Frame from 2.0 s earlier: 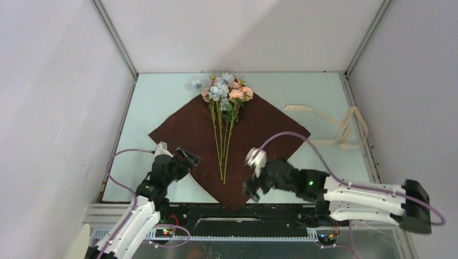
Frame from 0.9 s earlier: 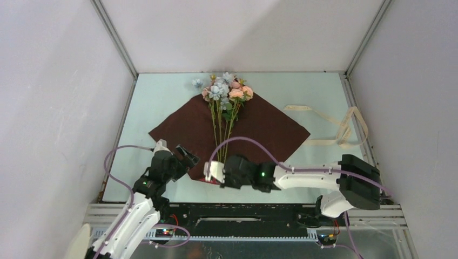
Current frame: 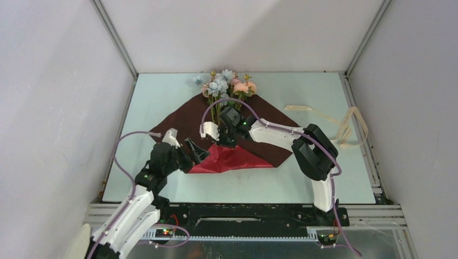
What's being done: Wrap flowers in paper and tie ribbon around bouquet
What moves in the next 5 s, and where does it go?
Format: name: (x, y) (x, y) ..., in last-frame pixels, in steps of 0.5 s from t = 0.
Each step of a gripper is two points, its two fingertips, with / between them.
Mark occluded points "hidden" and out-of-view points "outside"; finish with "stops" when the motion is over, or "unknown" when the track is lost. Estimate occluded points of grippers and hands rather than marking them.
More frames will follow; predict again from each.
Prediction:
robot's left gripper: (195, 159)/(208, 153) (204, 165)/(214, 160) (203, 165)/(211, 160) (203, 163)/(212, 159) (203, 162)/(212, 158) (203, 162)/(211, 158) (200, 163)/(209, 158) (199, 165)/(208, 160) (191, 167)/(202, 160) (180, 176)/(193, 163) (192, 163)/(202, 153)
robot's right gripper: (223, 145)/(223, 145) (222, 143)/(222, 143) (225, 139)/(231, 129) (218, 154)/(223, 151) (236, 163)/(241, 162) (258, 166)/(263, 166) (270, 165)/(277, 165) (216, 154)/(220, 152) (213, 159)/(215, 158) stops

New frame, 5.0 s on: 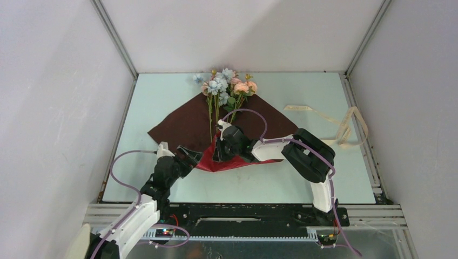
red and brown wrapping paper: (228, 132) (228, 131) (228, 132) (228, 132) (228, 131) (229, 129) (229, 131) (237, 131) (246, 130) stops
robot's left gripper: (192, 164)/(202, 154) (194, 150)/(202, 144) (179, 158)/(190, 146) (160, 160)/(170, 145) (180, 147)/(190, 136) (184, 138)/(194, 132) (189, 143)/(191, 141) (207, 133)/(207, 133) (226, 132)/(226, 132) (236, 138)/(236, 138) (241, 139)/(241, 139)
robot's right gripper: (213, 159)/(214, 159) (212, 159)/(213, 159) (212, 159)/(213, 159) (213, 159)/(214, 159) (213, 159)/(214, 159) (213, 159)/(214, 159) (213, 159)/(214, 159) (214, 159)/(216, 158) (228, 152)/(237, 151) (250, 139)/(266, 140) (241, 111)/(256, 113)

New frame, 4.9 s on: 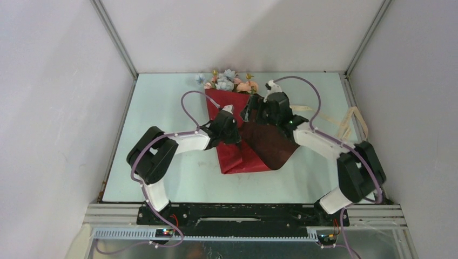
robot's left gripper: (240, 139)/(240, 139) (242, 140)/(244, 140) (236, 146)/(241, 147) (236, 164)/(236, 164) (237, 164)/(237, 164) (237, 164)/(237, 164) (230, 167)/(231, 167) (227, 171)/(227, 171) (215, 132)/(217, 131) (211, 107)/(212, 107) (209, 95)/(209, 94)
robot's right gripper: (241, 114)/(258, 116) (254, 117)/(254, 117) (256, 119)/(256, 119) (257, 119)/(259, 120) (246, 124)/(251, 124) (238, 159)/(238, 159) stops

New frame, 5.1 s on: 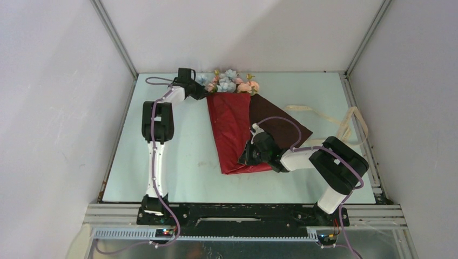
red and brown wrapping paper: (251, 131) (250, 130) (250, 130) (250, 130) (250, 130) (248, 127) (243, 130) (244, 129) (244, 130) (240, 132) (238, 130)
robot's left gripper: (208, 94)/(209, 93) (194, 85)/(204, 73) (228, 138)/(239, 136) (242, 156)/(250, 156) (247, 163)/(254, 165) (250, 164)/(256, 167) (252, 165)/(258, 168) (240, 151)/(251, 156) (240, 139)/(248, 141) (245, 142)/(252, 143) (220, 141)/(231, 141)
robot's right gripper: (238, 161)/(238, 161) (242, 163)/(243, 163) (250, 145)/(260, 144) (285, 148)/(301, 156) (285, 148)/(288, 150) (275, 137)/(275, 137) (259, 137)/(259, 137) (268, 135)/(268, 135) (266, 136)/(266, 136) (253, 132)/(253, 132) (243, 131)/(243, 131)

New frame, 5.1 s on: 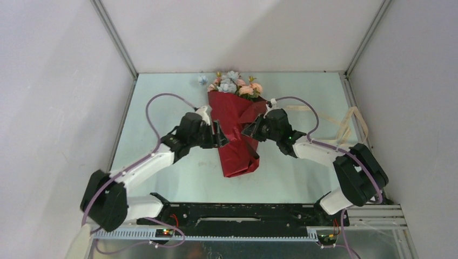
robot's left gripper: (217, 142)/(229, 141) (205, 136)/(218, 130) (219, 128)/(229, 120) (222, 131)/(230, 122) (226, 128)/(232, 122) (232, 121)/(232, 121) (228, 112)/(228, 112) (227, 115)/(227, 115) (225, 114)/(225, 114) (219, 112)/(219, 112) (217, 114)/(217, 114)
robot's right gripper: (242, 132)/(242, 132) (227, 136)/(227, 136) (227, 141)/(230, 141) (228, 142)/(229, 143) (228, 143)/(229, 143) (228, 142)/(229, 142) (229, 144)/(243, 141) (241, 162)/(258, 155) (250, 167)/(256, 166) (251, 172)/(251, 171) (237, 182)/(249, 174)

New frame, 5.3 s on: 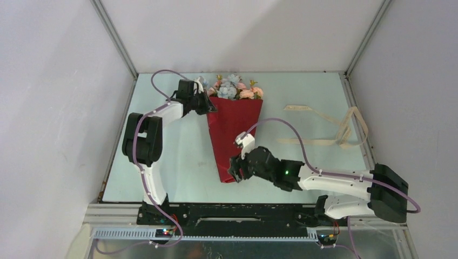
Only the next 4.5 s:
red and brown wrapping paper: (234, 135) (234, 135) (233, 135) (233, 137) (233, 146) (238, 154) stops
blue and pink flower bunch: (233, 113) (233, 113) (233, 113) (233, 114) (235, 122) (238, 128) stops
robot's left gripper: (216, 110)/(216, 110) (215, 113)/(215, 113) (200, 122)/(215, 117) (211, 129)/(217, 126) (218, 141)/(218, 141) (220, 146)/(220, 146) stops
robot's right gripper: (229, 170)/(239, 162) (233, 161)/(238, 158) (231, 162)/(237, 159) (231, 162)/(237, 159) (233, 181)/(237, 177) (237, 207)/(241, 202) (242, 167)/(250, 162) (250, 166)/(256, 165) (260, 143)/(265, 144) (270, 120)/(270, 120)

